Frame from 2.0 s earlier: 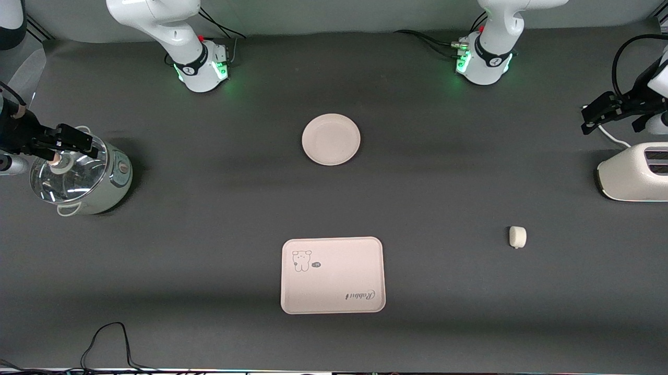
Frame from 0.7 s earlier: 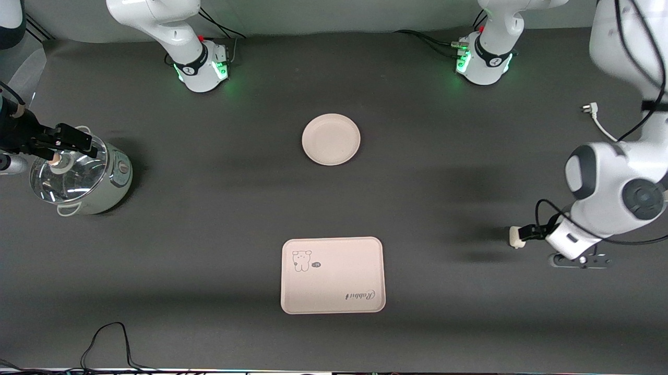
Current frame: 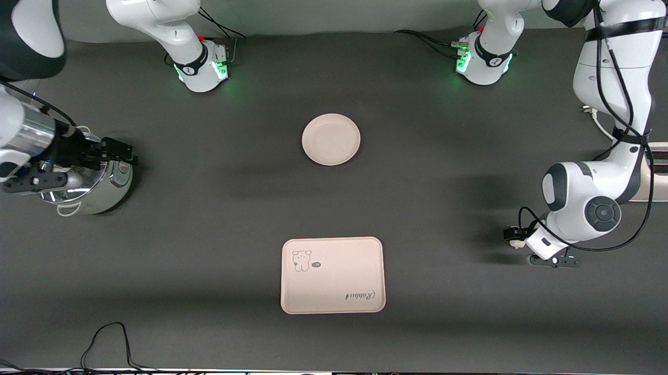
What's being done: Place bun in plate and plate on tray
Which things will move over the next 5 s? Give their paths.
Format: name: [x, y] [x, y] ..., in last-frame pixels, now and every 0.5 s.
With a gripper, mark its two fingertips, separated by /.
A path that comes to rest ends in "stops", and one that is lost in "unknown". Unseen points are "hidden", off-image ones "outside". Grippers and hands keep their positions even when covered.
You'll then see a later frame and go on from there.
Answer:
small white bun: [518, 237] [518, 237] [473, 205] [415, 163] hidden hidden hidden hidden [330, 142] stops
robot's left gripper: [508, 238]/[538, 240] [509, 239]/[524, 241] [512, 227]/[520, 227] [436, 165]/[444, 163] [341, 132]/[348, 130] [329, 146]/[335, 144] [324, 142]/[337, 138] [322, 147]/[347, 139] [385, 196]/[416, 184] [495, 200]/[533, 188] [581, 191]/[621, 180]
robot's right gripper: [102, 166]/[136, 162] [145, 165]/[177, 157] [168, 165]/[198, 159] [181, 174]/[210, 168] [198, 172]/[224, 168] [219, 168]/[243, 165] [225, 163]/[248, 162] [231, 160]/[254, 158] [259, 147]/[283, 146] [281, 135]/[305, 136] [293, 138]/[316, 139]

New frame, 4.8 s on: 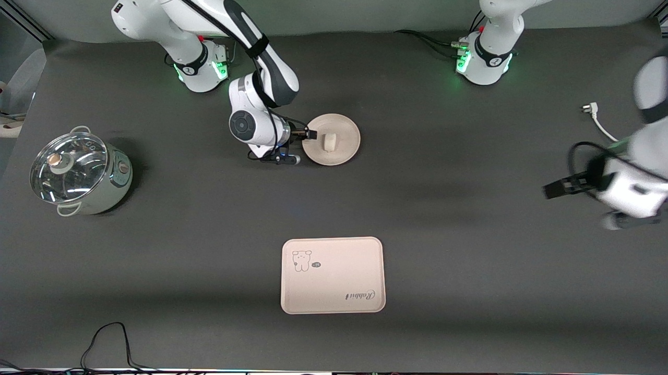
small white bun: [330, 142] [332, 147] [333, 153] [325, 162] [308, 176] [303, 223] [309, 258] [322, 282] stops
round pale pink plate: [331, 140] [333, 145] [335, 150] [326, 158] [308, 170] [306, 213] [314, 247] [327, 273] stops
robot's left gripper: [550, 194]/[590, 184] [600, 185]/[642, 174] [594, 171]/[639, 163] [599, 155]/[645, 149] [590, 156]/[637, 151] [586, 163]/[631, 158] [583, 165]/[628, 160] [578, 169]/[623, 164] stops
robot's right gripper: [289, 135]/[313, 136] [298, 140]/[313, 141] [309, 142]/[311, 143] [302, 149]/[303, 149] [275, 162]/[276, 162] [261, 195]/[262, 196] [290, 245]/[291, 246] [302, 255]/[303, 256] [304, 254]/[308, 257] [290, 257]/[311, 267] [230, 246]/[262, 252]

